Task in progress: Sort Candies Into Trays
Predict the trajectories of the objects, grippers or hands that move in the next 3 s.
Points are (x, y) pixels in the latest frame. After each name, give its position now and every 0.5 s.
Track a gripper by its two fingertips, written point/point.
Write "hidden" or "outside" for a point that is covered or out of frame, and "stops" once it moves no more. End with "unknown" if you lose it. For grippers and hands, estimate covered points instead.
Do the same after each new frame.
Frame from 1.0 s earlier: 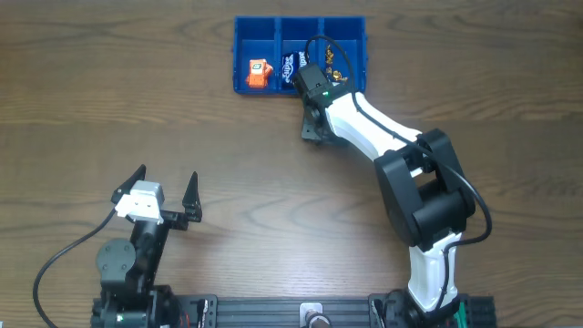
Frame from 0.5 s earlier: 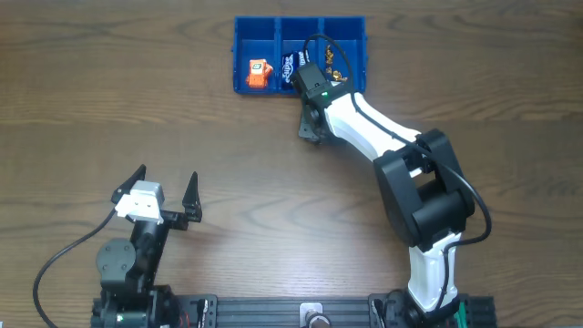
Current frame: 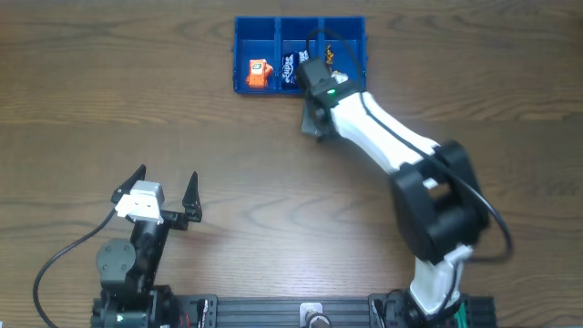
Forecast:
robot's right gripper: (322, 119)/(328, 120) (344, 36)/(351, 37) (327, 39)/(371, 41) (435, 78)/(494, 89) (434, 150)/(489, 157) (416, 161)/(465, 167) (416, 161)/(465, 167)

